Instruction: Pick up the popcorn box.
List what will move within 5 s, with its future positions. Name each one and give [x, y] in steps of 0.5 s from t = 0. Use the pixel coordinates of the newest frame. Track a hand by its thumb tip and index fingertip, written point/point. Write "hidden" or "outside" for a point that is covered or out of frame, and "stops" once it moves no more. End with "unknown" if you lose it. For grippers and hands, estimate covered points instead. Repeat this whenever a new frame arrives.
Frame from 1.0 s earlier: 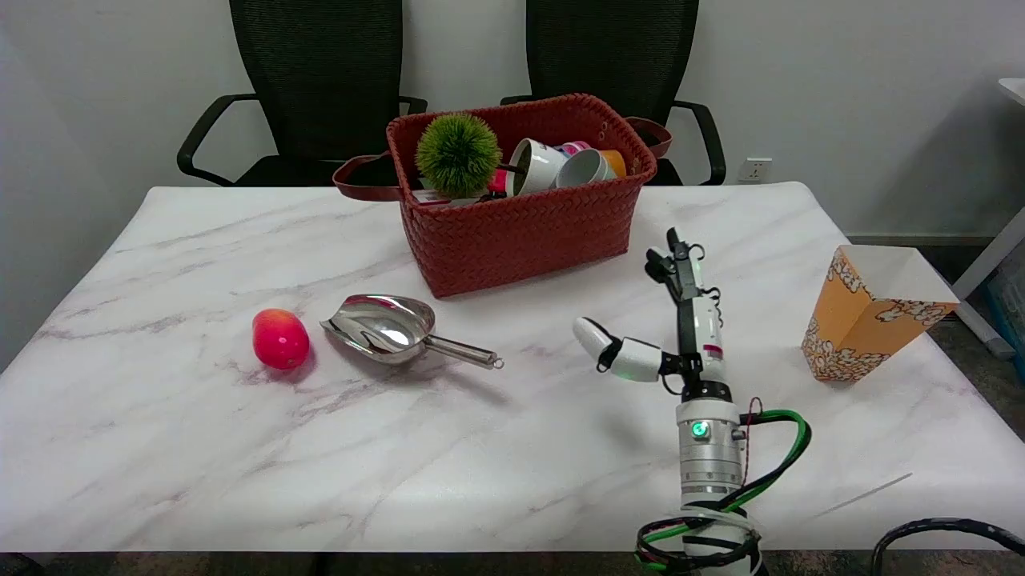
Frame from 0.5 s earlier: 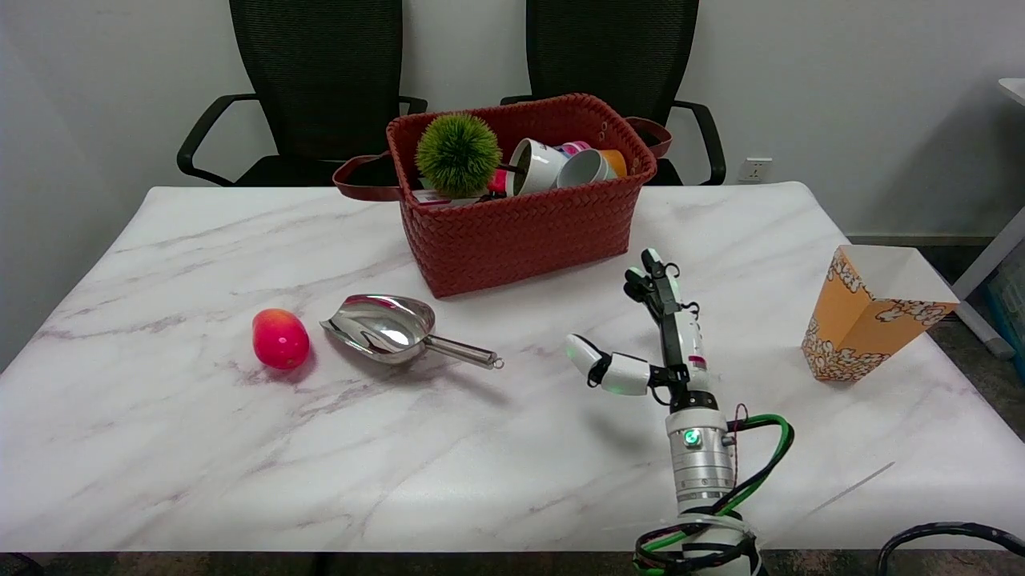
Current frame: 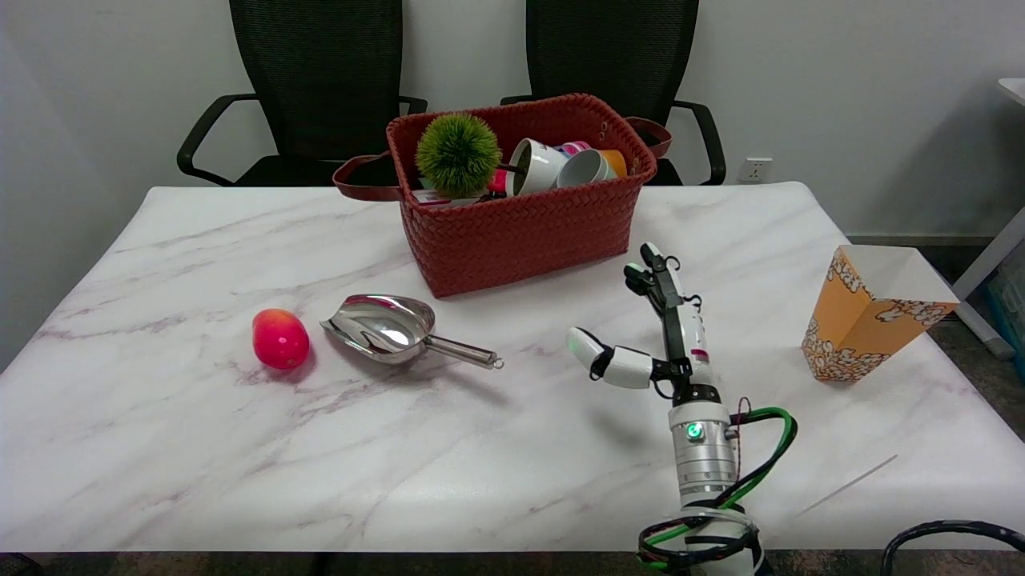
five-fingered robot hand: [573, 333]/[647, 245] [584, 309]/[679, 209] [595, 285]/[710, 173] [623, 265]/[762, 144] [674, 253]/[838, 125] [734, 250]/[947, 138] [773, 263]/[1015, 178] [792, 279]/[1019, 223] [810, 296]/[1023, 268] [824, 305]/[1023, 298] [830, 303]/[1023, 306]

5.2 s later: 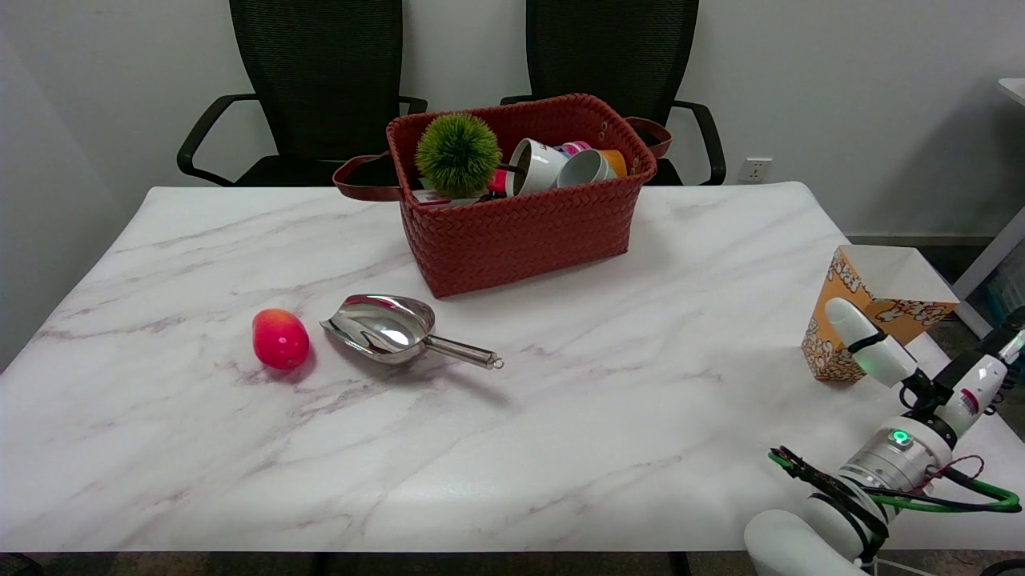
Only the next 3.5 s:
orange popcorn box: [873, 309] [873, 309] [873, 309] [873, 309] [874, 309] [874, 308] [865, 286] [855, 265]
five-fingered robot hand: [833, 302]/[1022, 309] [823, 302]/[1001, 312] [813, 301]/[975, 311] [804, 299]/[953, 311] [805, 299]/[941, 314] [812, 294]/[924, 311] [804, 274]/[914, 291] [796, 255]/[905, 271]

